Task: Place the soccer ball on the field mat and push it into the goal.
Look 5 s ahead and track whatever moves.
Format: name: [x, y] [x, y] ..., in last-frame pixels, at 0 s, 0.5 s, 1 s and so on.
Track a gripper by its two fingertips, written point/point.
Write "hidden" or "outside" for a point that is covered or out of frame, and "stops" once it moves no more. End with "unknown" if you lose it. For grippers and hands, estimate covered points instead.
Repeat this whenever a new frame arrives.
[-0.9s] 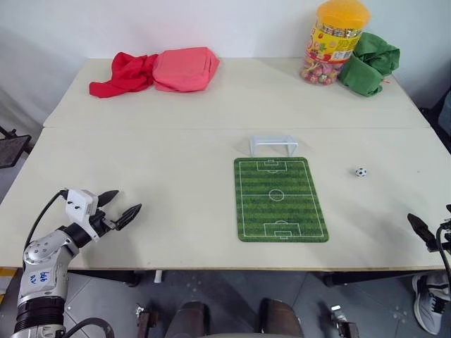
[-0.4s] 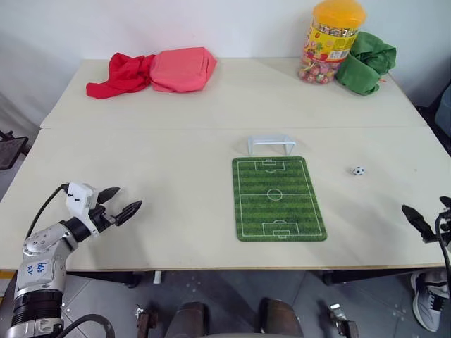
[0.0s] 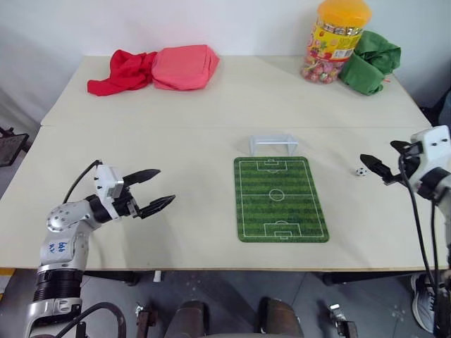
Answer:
small soccer ball: [362, 171] [357, 167] [339, 167] [322, 167] [293, 202] [282, 222] [279, 223] [277, 224] [277, 225] [276, 227] [278, 229]
left gripper: [161, 170]/[175, 196] [170, 172]/[183, 199] [170, 179]/[180, 208] [171, 186]/[177, 217] [174, 208]/[175, 242] [176, 222]/[177, 258] [177, 223]/[180, 259] [179, 220]/[182, 256] [180, 216]/[184, 251] [179, 213]/[184, 247] [181, 210]/[186, 244]
right gripper: [360, 156]/[390, 142] [338, 170]/[364, 161] [324, 171]/[341, 162] [311, 171]/[317, 163] [285, 208]/[286, 198] [275, 229]/[273, 218] [272, 231]/[270, 219] [270, 231]/[268, 220] [271, 232]/[268, 220] [270, 235]/[268, 220] [275, 228]/[273, 207]

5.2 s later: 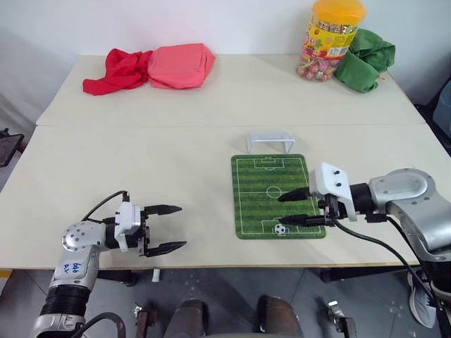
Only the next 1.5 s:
small soccer ball: [280, 229] [282, 229] [280, 215] [276, 158]
right gripper: [279, 221]/[278, 199] [281, 241]/[281, 238] [276, 224]/[276, 220] [285, 161]/[285, 157]

